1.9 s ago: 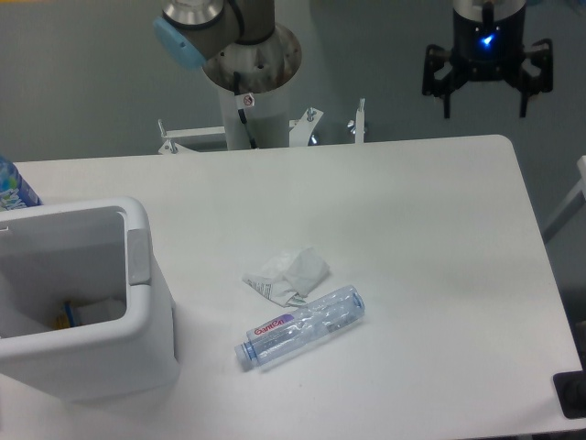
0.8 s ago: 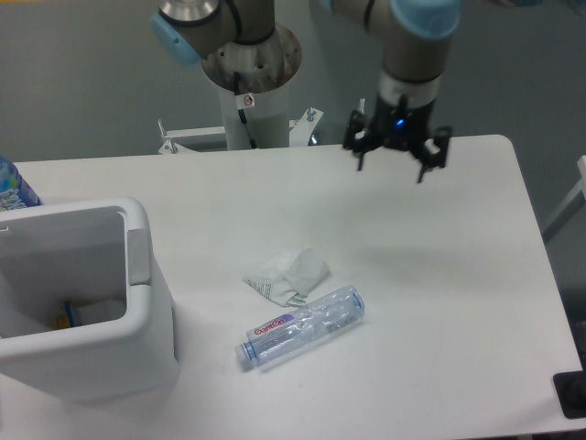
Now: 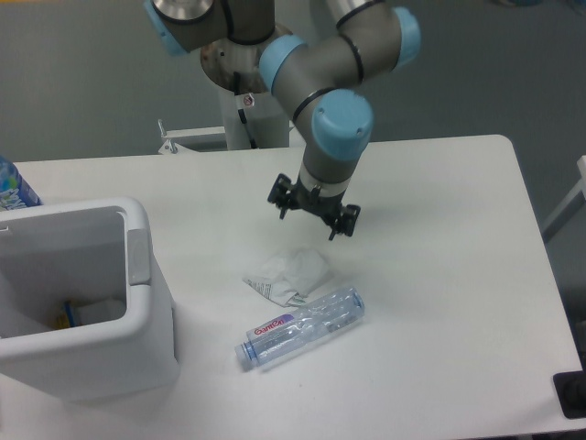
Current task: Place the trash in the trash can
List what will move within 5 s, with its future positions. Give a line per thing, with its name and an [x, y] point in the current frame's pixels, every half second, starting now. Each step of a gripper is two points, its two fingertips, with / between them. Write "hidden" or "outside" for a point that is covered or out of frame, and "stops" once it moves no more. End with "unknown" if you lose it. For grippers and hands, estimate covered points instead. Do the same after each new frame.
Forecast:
crumpled white wrapper: [288, 277] [288, 277] [288, 277] [288, 273] [288, 266] [297, 254] [303, 261] [238, 270] [121, 265] [44, 262] hidden
gripper: [329, 234]/[284, 214] [319, 254]/[276, 234] [327, 259]/[287, 242] [314, 258]/[306, 255] [312, 250]/[312, 250] [325, 215]/[325, 215] [336, 234]/[336, 234] [276, 217]/[276, 217] [127, 224]/[127, 224] [69, 221]/[63, 219] [99, 240]/[26, 215]

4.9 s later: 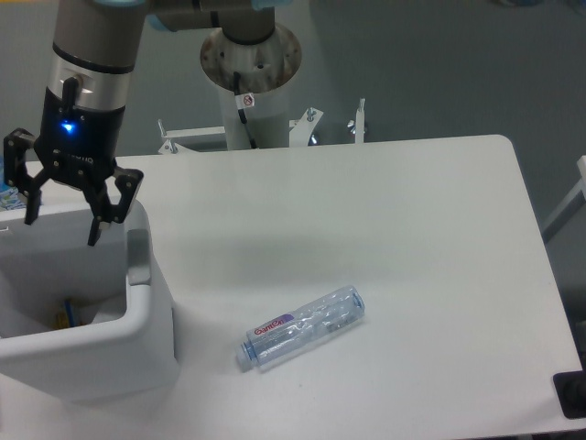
clear plastic water bottle: [303, 327] [303, 327] [303, 327] [303, 327] [303, 327] [303, 327] [303, 327] [304, 326] [306, 324] [321, 315] [337, 305]
gripper: [97, 240]/[27, 216] [165, 243]/[88, 226] [308, 272]/[239, 260] [342, 320]/[283, 300] [309, 351]/[268, 316] [273, 370]/[238, 333] [253, 366]/[221, 328] [252, 367]/[222, 332] [252, 363]/[230, 338] [243, 354]/[239, 350] [275, 354]/[270, 351]

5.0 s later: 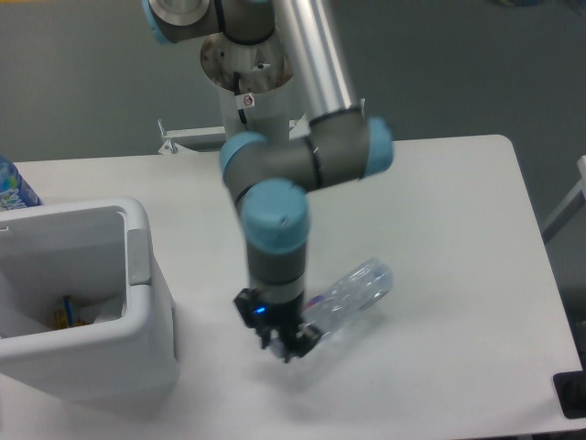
clear plastic water bottle: [337, 305] [353, 294] [327, 302] [211, 287] [95, 271] [56, 268] [38, 269] [50, 274] [60, 276] [62, 297] [63, 315]
gripper: [275, 354]/[270, 351] [345, 362]/[339, 362] [321, 350]/[313, 350] [166, 306]/[156, 304] [17, 286]/[7, 283] outside outside outside [15, 310]/outside [53, 311]/outside [128, 318]/[45, 306]

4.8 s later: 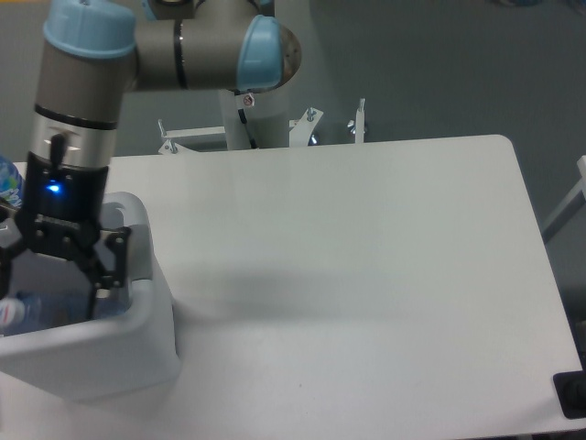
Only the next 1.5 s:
clear plastic water bottle: [62, 308] [64, 320] stops
gripper: [79, 312]/outside [251, 316]/[169, 319] [379, 292]/[309, 304] [418, 197]/[358, 191]

